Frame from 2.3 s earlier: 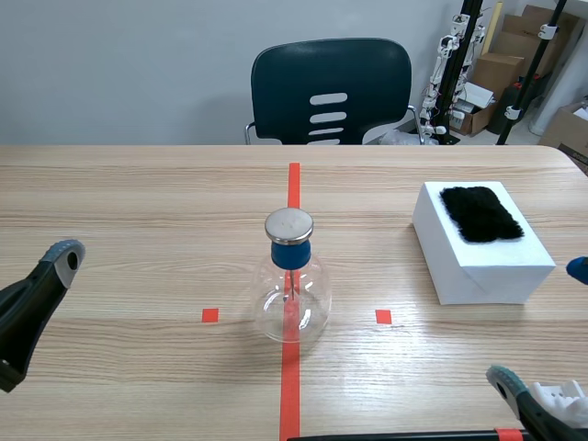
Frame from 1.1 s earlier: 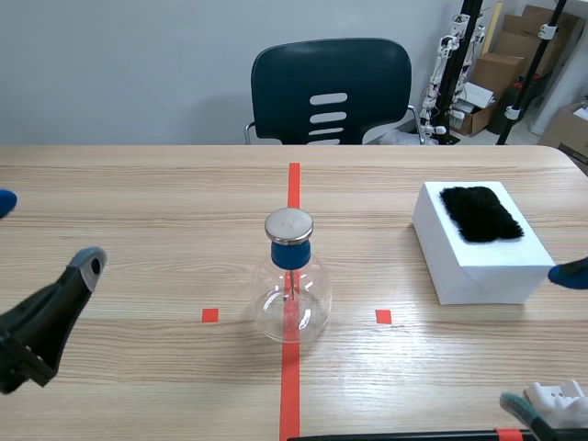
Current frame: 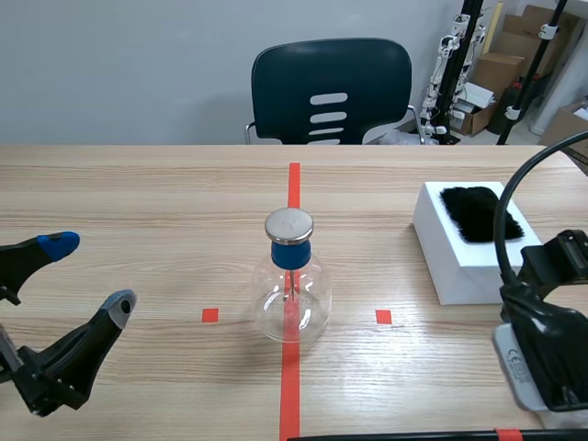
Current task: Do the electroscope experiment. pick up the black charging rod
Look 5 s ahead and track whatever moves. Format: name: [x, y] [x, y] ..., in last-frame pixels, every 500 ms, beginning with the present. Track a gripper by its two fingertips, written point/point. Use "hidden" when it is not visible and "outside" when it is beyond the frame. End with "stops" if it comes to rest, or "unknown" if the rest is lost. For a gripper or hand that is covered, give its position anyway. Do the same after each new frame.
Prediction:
robot's left gripper: [81, 247]/[128, 294] [108, 260]/[142, 318] [121, 271]/[147, 340] [121, 269]/[148, 338] [120, 272]/[148, 340] stops
robot's right gripper: outside/[511, 327] outside/[522, 362] outside/[516, 375] outside/[489, 385] outside/[486, 398] outside/[488, 410] outside/[485, 407] outside/[487, 411] outside/[504, 431] outside/[508, 439] outside

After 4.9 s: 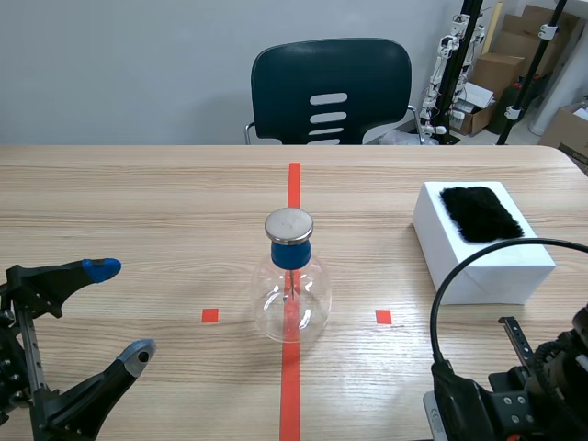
black charging rod with red tape: [445, 439] [448, 439] [452, 439] [448, 424] [431, 315] [428, 228] [425, 185] [419, 154] [395, 168] [375, 142] [428, 173]
robot's right gripper: outside outside outside/[525, 439] outside/[540, 425] [531, 300]/[528, 284] [526, 235]/[525, 220] [513, 215]/[513, 199] [505, 165]/[507, 149] [494, 179]/[495, 164] [476, 160]/[478, 146] [531, 190]/[534, 175]

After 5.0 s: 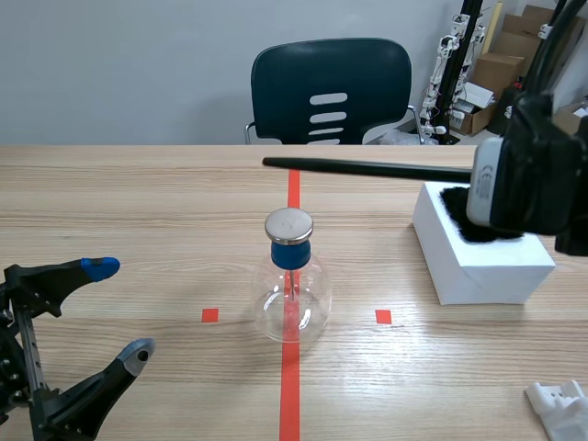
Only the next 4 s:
black charging rod with red tape: [428, 173] [422, 258] [422, 322] [428, 326] [433, 323] [433, 318] [434, 295] stops
robot's right gripper: [531, 190]/[534, 175] [533, 291]/[532, 275] [524, 327]/[525, 310] [542, 324]/[542, 306] [543, 322]/[544, 305] [543, 320]/[544, 303] [541, 294]/[543, 277] stops

